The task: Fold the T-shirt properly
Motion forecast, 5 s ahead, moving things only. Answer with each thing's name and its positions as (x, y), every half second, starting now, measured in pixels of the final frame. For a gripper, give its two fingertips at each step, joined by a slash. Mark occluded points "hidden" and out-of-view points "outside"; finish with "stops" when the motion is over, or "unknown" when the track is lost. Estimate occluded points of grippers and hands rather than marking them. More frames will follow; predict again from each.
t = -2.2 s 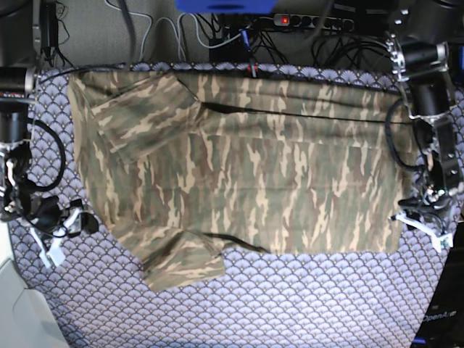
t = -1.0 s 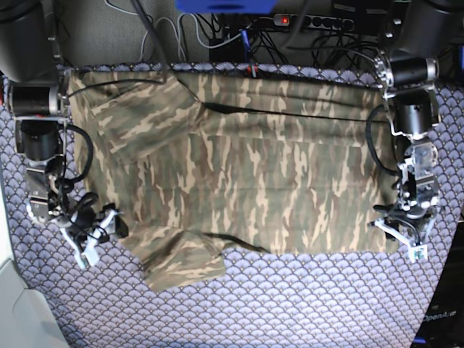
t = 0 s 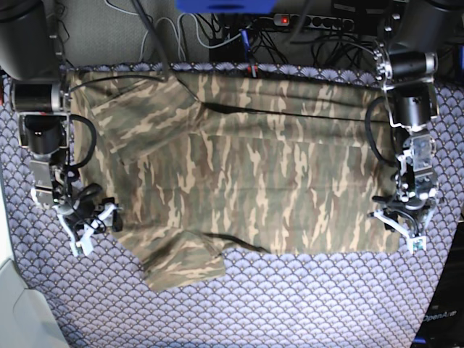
robot's left gripper: (404, 226)/(390, 229) (406, 227)/(391, 230) (404, 228)/(390, 231) (411, 230)/(398, 234) (403, 232)/(389, 235) (408, 217)/(394, 221) (399, 219)/(386, 223) (387, 219)/(386, 220) (390, 220)/(389, 221) (406, 220)/(385, 225) (399, 215)/(381, 222)
robot's right gripper: (122, 226)/(105, 228) (119, 224)/(117, 224) (120, 221)/(118, 221) stops

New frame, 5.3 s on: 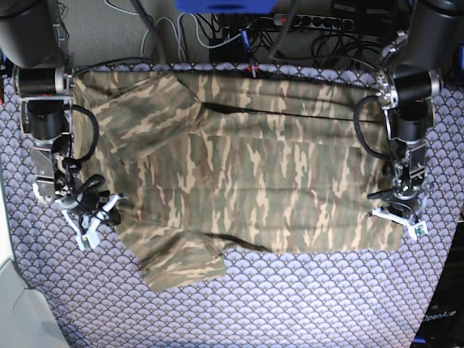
camouflage T-shirt: (235, 168) (235, 168) (234, 159) (235, 147) (236, 136) (236, 133) (236, 130) (236, 128) stops
robot's left gripper: (391, 218)/(390, 219) (395, 217)/(394, 218) (399, 215)/(398, 215) (412, 185)/(411, 185) (416, 185)/(415, 185) (409, 169)/(408, 169) (416, 166)/(415, 166) (416, 154)/(415, 154) (416, 149)/(414, 150) (423, 141)/(397, 144) (425, 137)/(399, 142)
robot's right gripper: (119, 219)/(118, 219) (118, 215)/(116, 216) (104, 202)/(102, 203) (105, 175)/(103, 176) (95, 150)/(93, 151) (97, 129)/(94, 130) (96, 133)/(93, 133) (90, 135)/(87, 136) (91, 126)/(89, 127) (92, 119)/(78, 124) (74, 127)/(60, 130)

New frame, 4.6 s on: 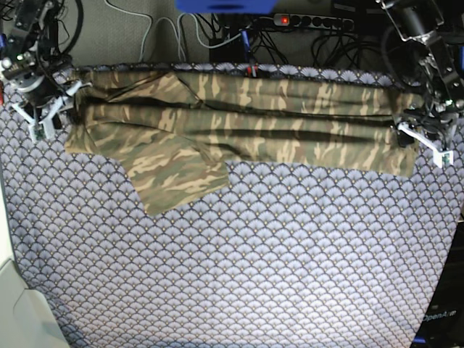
robot's left gripper: (425, 138)/(399, 142) (425, 137)/(400, 142) (421, 138)/(396, 145) (438, 160)/(412, 167) (421, 165)/(396, 172) (409, 172)/(384, 178) (399, 169)/(398, 169) (397, 160)/(396, 160) (422, 139)/(421, 139) (418, 138)/(417, 139) (420, 139)/(391, 142)
robot's right gripper: (78, 121)/(64, 126) (68, 128)/(54, 131) (57, 164)/(43, 166) (64, 173)/(49, 176) (66, 171)/(51, 174) (65, 165)/(50, 168) (65, 165)/(51, 168) (65, 165)/(51, 168) (66, 165)/(52, 168) (66, 165)/(52, 168) (69, 165)/(48, 170)

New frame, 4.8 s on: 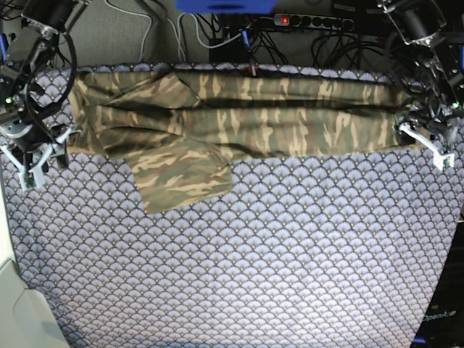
robot's left gripper: (421, 139)/(397, 142) (421, 139)/(391, 141) (419, 137)/(390, 141) (419, 138)/(390, 142) (418, 138)/(390, 142) (418, 139)/(389, 143) (419, 140)/(390, 144) (418, 140)/(390, 144) (421, 138)/(393, 141) (420, 132)/(391, 132) (408, 135)/(405, 135)
robot's right gripper: (67, 165)/(50, 169) (109, 175)/(88, 185) (143, 204)/(124, 211) (158, 208)/(141, 211) (161, 201)/(159, 201) (130, 199)/(129, 200) (94, 164)/(92, 164) (92, 115)/(90, 115) (102, 103)/(100, 104) (108, 101)/(97, 103) (108, 104)/(97, 107)

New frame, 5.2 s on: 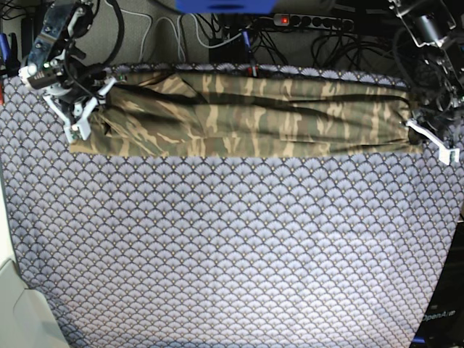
camouflage T-shirt: (242, 117) (238, 118) (228, 118) (212, 118) (203, 118) (198, 118) (194, 117) (190, 117) stops
robot's left gripper: (408, 136)/(405, 136) (402, 138)/(398, 138) (365, 170)/(361, 170) (311, 177)/(307, 178) (258, 168)/(254, 168) (233, 155)/(229, 155) (213, 158)/(209, 157) (203, 157)/(199, 156) (192, 152)/(176, 148) (220, 172)/(220, 172) (197, 124)/(197, 124)
robot's right gripper: (108, 104)/(97, 107) (108, 107)/(97, 110) (108, 108)/(97, 110) (108, 111)/(97, 114) (108, 111)/(97, 113) (108, 111)/(97, 113) (107, 111)/(96, 114) (107, 111)/(96, 114) (107, 111)/(96, 114) (112, 109)/(101, 112) (102, 124)/(91, 126)

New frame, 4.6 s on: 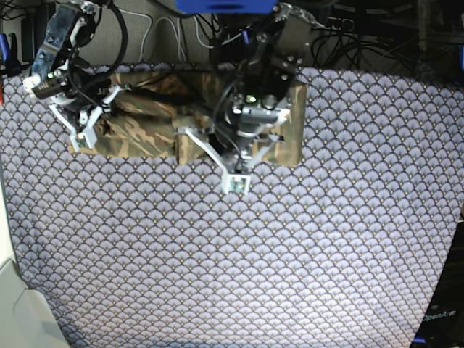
robot's left gripper: (212, 159)/(212, 159) (200, 122)/(200, 121) (259, 169)/(258, 169) (292, 153)/(292, 153) (293, 153)/(292, 153) (295, 153)/(295, 153) (295, 153)/(295, 153) (295, 153)/(295, 153) (295, 153)/(295, 153) (296, 153)/(295, 153) (318, 133)/(317, 133)
robot's right gripper: (114, 111)/(103, 114) (99, 126)/(88, 128) (83, 136)/(64, 139) (87, 121)/(64, 122) (88, 124)/(66, 123) (95, 123)/(76, 123) (99, 121)/(82, 120) (97, 119)/(81, 118) (106, 118)/(91, 115) (108, 111)/(105, 110) (107, 115)/(105, 115)

